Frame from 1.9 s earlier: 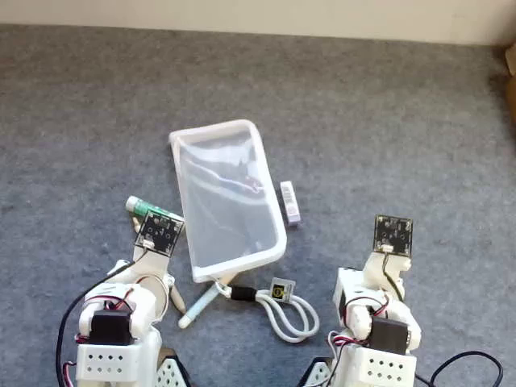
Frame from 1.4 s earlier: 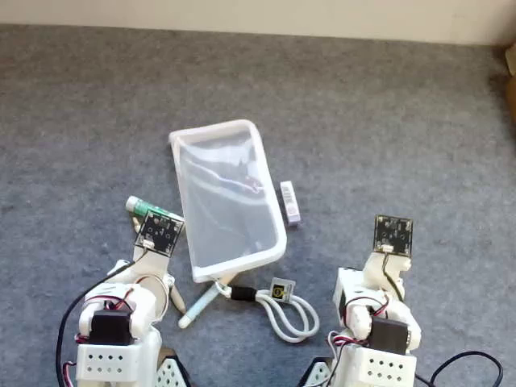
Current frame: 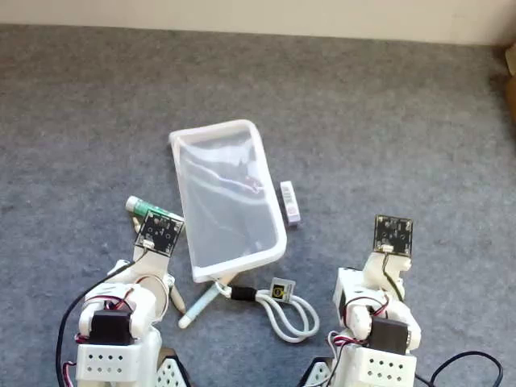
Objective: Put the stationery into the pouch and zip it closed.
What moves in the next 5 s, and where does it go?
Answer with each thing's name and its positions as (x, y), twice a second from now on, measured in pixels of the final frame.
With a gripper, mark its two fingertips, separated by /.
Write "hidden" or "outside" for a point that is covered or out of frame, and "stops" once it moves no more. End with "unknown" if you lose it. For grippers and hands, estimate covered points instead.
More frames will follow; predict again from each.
right gripper: (355, 278)/(362, 279) (355, 278)/(362, 279) (361, 275)/(368, 277) (347, 237)/(355, 236) (301, 245)/(308, 242) (244, 277)/(262, 259) (244, 299)/(264, 276) (254, 305)/(269, 287) (259, 302)/(264, 295) (258, 307)/(264, 301) (268, 291)/(275, 285)

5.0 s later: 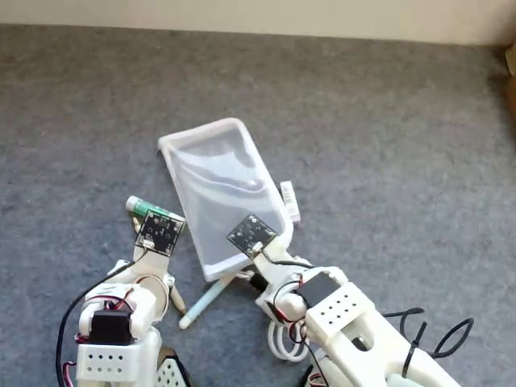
translucent zipper pouch: (225, 198) (223, 196) (219, 189) (212, 169) (212, 169) (209, 165) (199, 165) (200, 166) (200, 167) (202, 167) (211, 167)
left gripper: (148, 280)/(154, 281) (142, 277)/(148, 278) (129, 252)/(137, 253) (119, 227)/(160, 226) (140, 220)/(184, 226) (144, 213)/(173, 215) (150, 211)/(158, 212) (150, 211)/(158, 212) (150, 211)/(158, 212) (151, 211)/(159, 212) (143, 215)/(176, 216)
right gripper: (268, 291)/(275, 285) (265, 285)/(272, 279) (256, 264)/(263, 259) (243, 230)/(249, 225) (243, 230)/(249, 225) (243, 230)/(249, 226) (249, 233)/(255, 228) (270, 230)/(277, 226) (292, 228)/(299, 225) (300, 224)/(307, 222) (289, 220)/(296, 216)

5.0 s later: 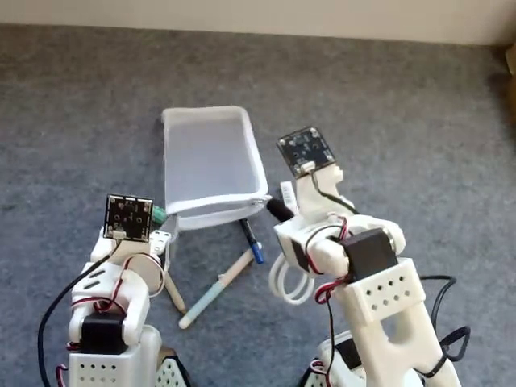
translucent zipper pouch: (211, 167) (206, 168) (196, 175) (185, 181) (179, 196) (178, 194) (175, 193) (177, 191) stops
left gripper: (143, 215)/(176, 216) (143, 219)/(178, 219) (133, 216)/(157, 216) (123, 214)/(136, 214) (115, 216)/(124, 216) (114, 209)/(123, 209) (115, 202)/(123, 203) (119, 204)/(127, 205) stops
right gripper: (289, 220)/(296, 216) (277, 222)/(285, 218) (287, 223)/(306, 215) (297, 223)/(327, 213) (304, 202)/(337, 194) (292, 194)/(324, 188) (285, 202)/(314, 193) (277, 202)/(304, 193) (280, 205)/(302, 198) (286, 202)/(302, 197) (292, 195)/(307, 191)

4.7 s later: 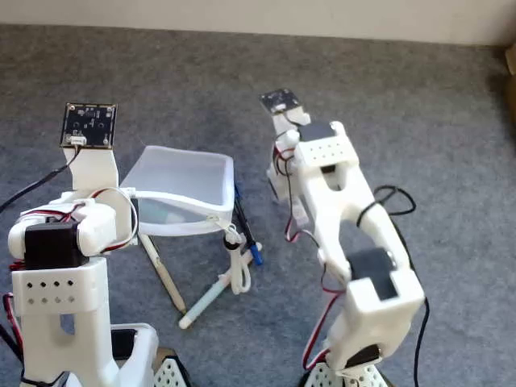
translucent zipper pouch: (177, 191) (182, 191) (186, 192) (187, 183) (191, 161) (193, 151) stops
small white eraser: (297, 205) hidden hidden (288, 162) (250, 143) (205, 130) (195, 140) (192, 144) (193, 141) (187, 142) (178, 143)
left gripper: (119, 204)/(127, 205) (124, 204)/(131, 206) (128, 205)/(135, 206) (131, 194)/(138, 195) (140, 169)/(147, 170) (142, 159)/(148, 159) stops
right gripper: (288, 202)/(302, 197) (294, 191)/(310, 187) (300, 181)/(317, 177) (275, 155)/(296, 148) (236, 139)/(259, 130) (191, 129)/(213, 119) (183, 138)/(203, 129) (181, 143)/(200, 133) (182, 139)/(200, 129) (193, 154)/(213, 140) (207, 173)/(230, 154)

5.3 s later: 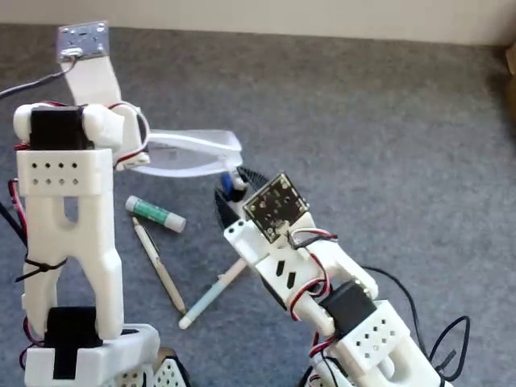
translucent zipper pouch: (186, 152) (120, 153) (115, 162) (115, 162) (116, 163) (116, 165) (116, 165) (123, 164) (167, 160) (174, 160) (174, 160)
small white eraser: (162, 144) (100, 162) (93, 168) (93, 168) (94, 168) (94, 168) (94, 168) (99, 166) (134, 158) (139, 158) (139, 158)
blue and black pen: (243, 219) (243, 219) (243, 219) (243, 219) (250, 223) (256, 227) (260, 223) (271, 220) (272, 210) (264, 198) (242, 176)
left gripper: (134, 158)/(140, 158) (75, 175)/(81, 173) (71, 184)/(77, 181) (71, 184)/(77, 181) (71, 185)/(78, 183) (72, 186)/(78, 184) (72, 187)/(78, 185) (79, 185)/(85, 182) (118, 176)/(124, 174) (124, 175)/(131, 173) (124, 175)/(131, 173)
right gripper: (216, 188)/(239, 167) (235, 188)/(262, 174) (227, 196)/(250, 182) (226, 201)/(248, 189) (231, 202)/(248, 192) (236, 203)/(249, 196) (235, 195)/(245, 189) (246, 188)/(256, 183) (252, 175)/(264, 169) (248, 165)/(268, 158) (229, 149)/(252, 142)

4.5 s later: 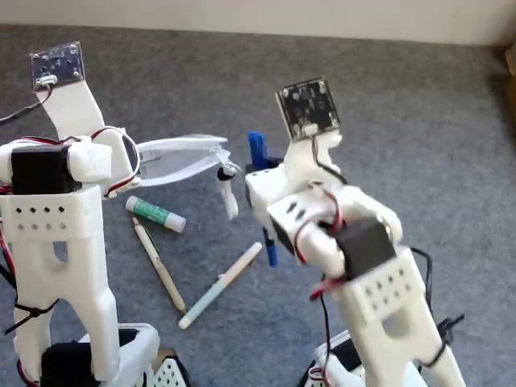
translucent zipper pouch: (174, 160) (174, 160) (174, 160) (174, 160) (175, 160) (175, 160) (175, 161) (174, 160) (158, 160) (144, 159) (143, 158)
blue and black pen: (264, 198) (242, 176) (219, 154) (196, 131) (195, 138) (194, 144) (186, 160) (159, 160) (139, 161) (128, 163) (127, 162)
left gripper: (124, 175)/(131, 173) (124, 175)/(131, 173) (124, 175)/(131, 173) (124, 175)/(131, 173) (125, 175)/(131, 173) (125, 175)/(131, 173) (124, 175)/(131, 173) (124, 175)/(131, 173) (108, 176)/(114, 174) (95, 177)/(102, 175) (94, 177)/(101, 175)
right gripper: (248, 165)/(268, 158) (229, 149)/(252, 142) (210, 132)/(235, 126) (190, 115)/(218, 110) (188, 124)/(214, 119) (187, 134)/(209, 129) (188, 159)/(202, 151) (193, 182)/(211, 165) (205, 201)/(226, 185) (222, 226)/(246, 217) (235, 252)/(261, 253)

